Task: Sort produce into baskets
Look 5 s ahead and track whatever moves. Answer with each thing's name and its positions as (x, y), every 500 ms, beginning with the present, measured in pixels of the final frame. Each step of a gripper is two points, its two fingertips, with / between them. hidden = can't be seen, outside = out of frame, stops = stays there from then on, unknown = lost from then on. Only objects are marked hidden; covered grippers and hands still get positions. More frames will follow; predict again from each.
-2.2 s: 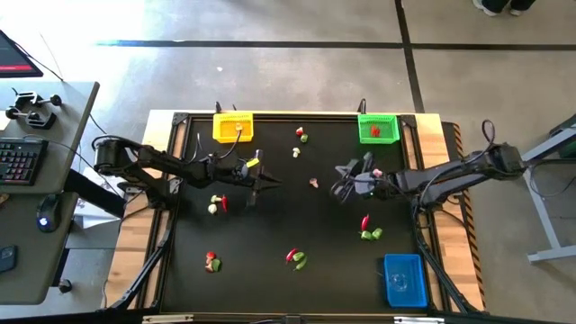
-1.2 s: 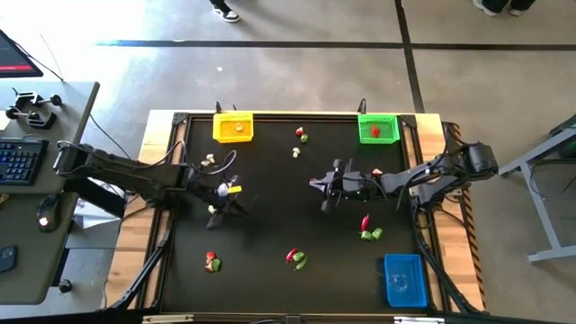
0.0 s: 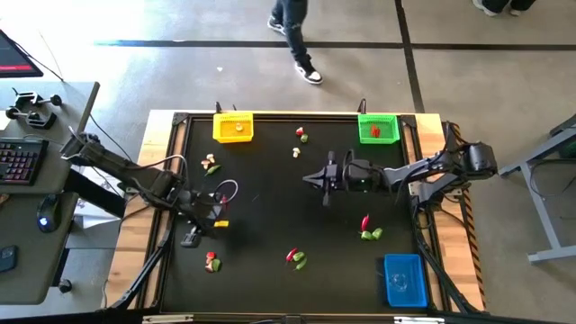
red-capped toy mushroom: (211, 257) (211, 257) (211, 257) (211, 257) (211, 257) (212, 255) (222, 237) (240, 179) hidden hidden hidden
left gripper: (219, 236)/(214, 238) (214, 232)/(203, 237) (210, 243)/(196, 248) (217, 253)/(203, 257) (216, 256)/(205, 259) (215, 254)/(209, 257) (224, 236)/(220, 240) (240, 177)/(240, 182) (238, 142)/(240, 146) (229, 130)/(234, 134) (230, 128)/(238, 134)

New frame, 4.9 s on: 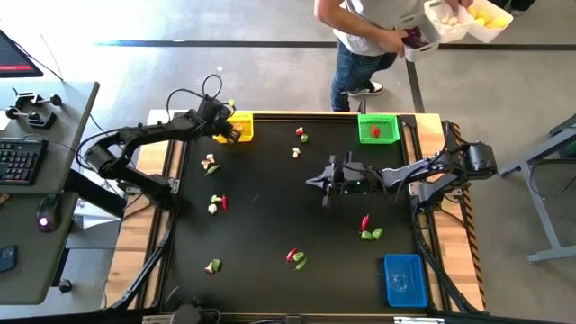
left gripper: (226, 129)/(236, 136) (247, 123)/(248, 126) (251, 143)/(251, 145) (254, 153)/(254, 155) (255, 156)/(255, 158) stops
right gripper: (306, 181)/(306, 183) (307, 163)/(306, 165) (295, 144)/(297, 155) (293, 135)/(295, 149) (299, 134)/(297, 146) stops

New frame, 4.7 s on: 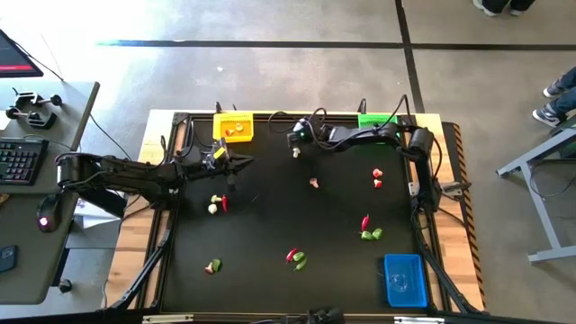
right gripper: (302, 132)/(300, 142) (301, 132)/(300, 142) (301, 132)/(300, 141) (299, 131)/(298, 140) (297, 129)/(296, 138) (295, 128)/(293, 137) (293, 127)/(291, 136) (291, 125)/(289, 134) (290, 126)/(288, 132) (285, 131)/(283, 136) (282, 142)/(281, 147)

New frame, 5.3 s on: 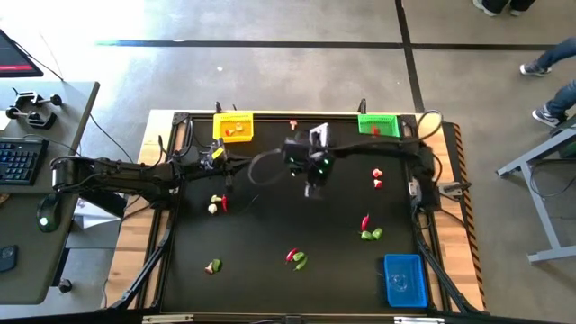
right gripper: (284, 154)/(284, 159) (331, 221)/(333, 226) (377, 252)/(381, 255) (395, 264)/(400, 267) (392, 265)/(403, 269) (379, 257)/(390, 263) (361, 244)/(366, 249) (338, 217)/(339, 219) (321, 192)/(321, 195) (314, 182)/(313, 186) (313, 180)/(312, 188)

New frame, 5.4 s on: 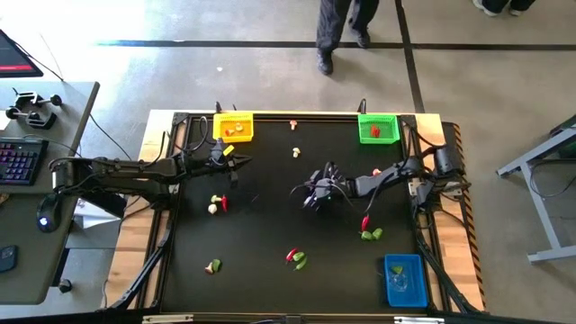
left gripper: (252, 157)/(252, 159) (256, 166)/(256, 168) (260, 171)/(260, 174) (272, 177)/(272, 181) (280, 182)/(279, 190) (282, 185)/(279, 195) (283, 185)/(280, 196) (285, 184)/(283, 195) (283, 184)/(282, 192) stops
right gripper: (312, 178)/(311, 189) (291, 179)/(291, 184) (278, 179)/(278, 183) (276, 185)/(276, 189) (276, 188)/(276, 192) (276, 186)/(276, 191) (277, 186)/(277, 190) (274, 185)/(274, 189) (273, 183)/(273, 188) (278, 176)/(276, 188) (282, 171)/(279, 185)

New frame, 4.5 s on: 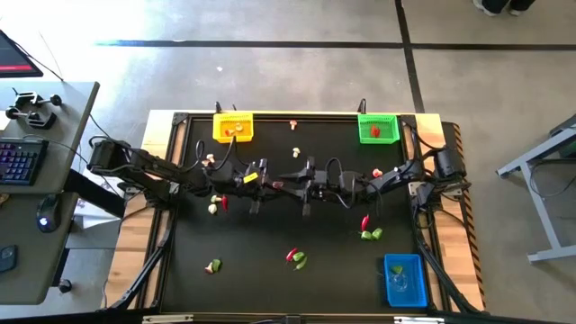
pink and red toy mushroom: (277, 184) (277, 186) (260, 156) (243, 138) (232, 128) hidden (230, 126) stops
left gripper: (281, 184)/(281, 189) (281, 184)/(281, 190) (263, 153)/(264, 157) (244, 135)/(246, 139) (230, 124)/(239, 132) (239, 130)/(244, 136) (249, 152)/(249, 155) (245, 171)/(245, 173) (239, 177)/(239, 180) (231, 175)/(231, 178) (224, 172)/(224, 176)
right gripper: (278, 176)/(276, 188) (282, 171)/(279, 185) (282, 174)/(280, 187) (282, 174)/(279, 188) (282, 175)/(279, 188) (282, 177)/(280, 187) (281, 184)/(281, 186) (282, 187)/(282, 190) (285, 190)/(285, 191) (288, 191)/(288, 192) (292, 192)/(292, 193)

